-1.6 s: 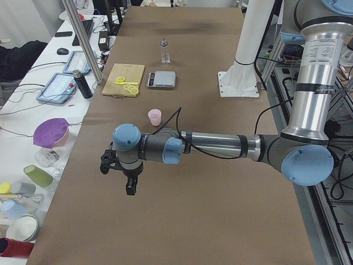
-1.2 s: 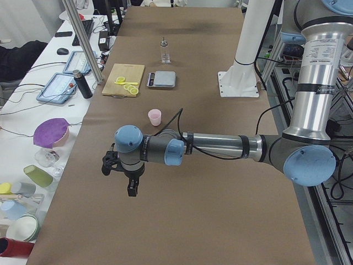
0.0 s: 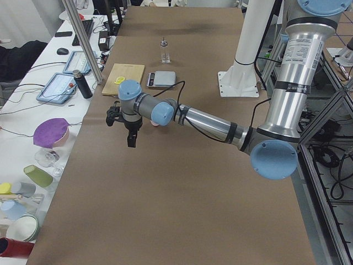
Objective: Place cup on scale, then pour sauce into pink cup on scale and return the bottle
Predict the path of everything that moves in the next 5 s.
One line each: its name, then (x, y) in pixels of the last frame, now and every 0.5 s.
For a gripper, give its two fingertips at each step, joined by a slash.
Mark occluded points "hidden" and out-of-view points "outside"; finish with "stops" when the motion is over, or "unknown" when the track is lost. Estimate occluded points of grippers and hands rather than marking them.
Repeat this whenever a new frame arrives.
pink cup: (155, 117) (155, 117) (155, 117) (154, 112) (153, 105) (151, 98) (157, 82) (161, 71) (161, 73) hidden hidden
robot's left gripper: (135, 140)/(139, 125) (150, 121)/(150, 109) (153, 123)/(153, 112) (153, 126)/(153, 119) (153, 116)/(153, 116) (154, 92)/(154, 91) (163, 75)/(162, 74) (163, 74)/(162, 73) (163, 75)/(162, 73) (163, 83)/(160, 73) (156, 94)/(154, 84)
robot's right gripper: (170, 5)/(170, 2) (170, 5)/(169, 2) (170, 5)/(169, 2) (170, 5)/(169, 2) (170, 5)/(169, 2) (170, 5)/(169, 1) (169, 5)/(169, 1) (169, 5)/(169, 1) (169, 4)/(168, 1) outside (166, 5)/(165, 1)

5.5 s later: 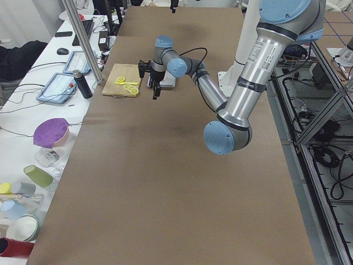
clear glass sauce bottle: hidden hidden (165, 52) (165, 52) (165, 52) (165, 52) (165, 52) (165, 52) (165, 51) (163, 49) (161, 46)
robot's left gripper: (154, 100)/(152, 90) (153, 105)/(152, 94) (153, 106)/(151, 95) stops
robot's right gripper: (175, 15)/(174, 11) (184, 30)/(182, 25) (187, 38)/(184, 33) (180, 46)/(178, 41) (175, 51)/(172, 44) (170, 51)/(168, 44) (168, 53)/(166, 46) (166, 54)/(164, 47) (164, 54)/(162, 47) (163, 54)/(161, 48) (161, 52)/(159, 47)

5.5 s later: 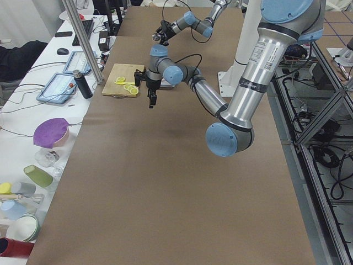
clear glass sauce bottle: (159, 43) (160, 44) (161, 44) (159, 43) (156, 41) (156, 41) (155, 40) (153, 37) (150, 34) (150, 33) (153, 36)
robot's left gripper: (151, 108)/(150, 98) (151, 110)/(149, 100) (150, 114)/(148, 104) (149, 116)/(147, 106) (148, 117)/(147, 107) (148, 118)/(146, 108) (148, 118)/(146, 108) (148, 118)/(146, 107) (148, 116)/(146, 106) (148, 113)/(146, 103) (148, 112)/(146, 102)
robot's right gripper: (156, 46)/(153, 39) (159, 50)/(157, 41) (159, 49)/(157, 41) (157, 46)/(156, 39) (154, 44)/(154, 37) (153, 43)/(153, 37) (153, 44)/(153, 37) (153, 47)/(152, 39) (149, 46)/(147, 37) (149, 33)/(147, 25) (152, 30)/(151, 25)

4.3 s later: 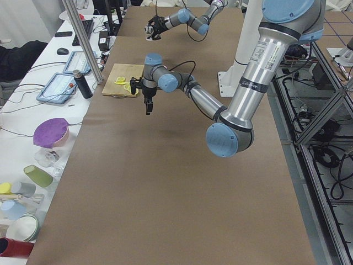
clear glass sauce bottle: (149, 33) (152, 35) (156, 37) (158, 40) (159, 42) stops
robot's left gripper: (148, 114)/(146, 104) (148, 112)/(146, 102) (148, 112)/(146, 102) (148, 113)/(146, 102) (148, 113)/(146, 103) (148, 114)/(146, 104) (147, 115)/(146, 104) (146, 115)/(145, 104) (135, 119)/(136, 108) (113, 152)/(119, 138) (115, 181)/(119, 162)
robot's right gripper: (148, 36)/(146, 28) (151, 30)/(150, 24) (154, 35)/(153, 31) (156, 42)/(155, 38) (157, 45)/(156, 40) (158, 45)/(156, 39) (166, 40)/(163, 34) (173, 36)/(170, 31) (170, 22)/(167, 17) (169, 10)/(167, 6) (167, 6)/(168, 3)

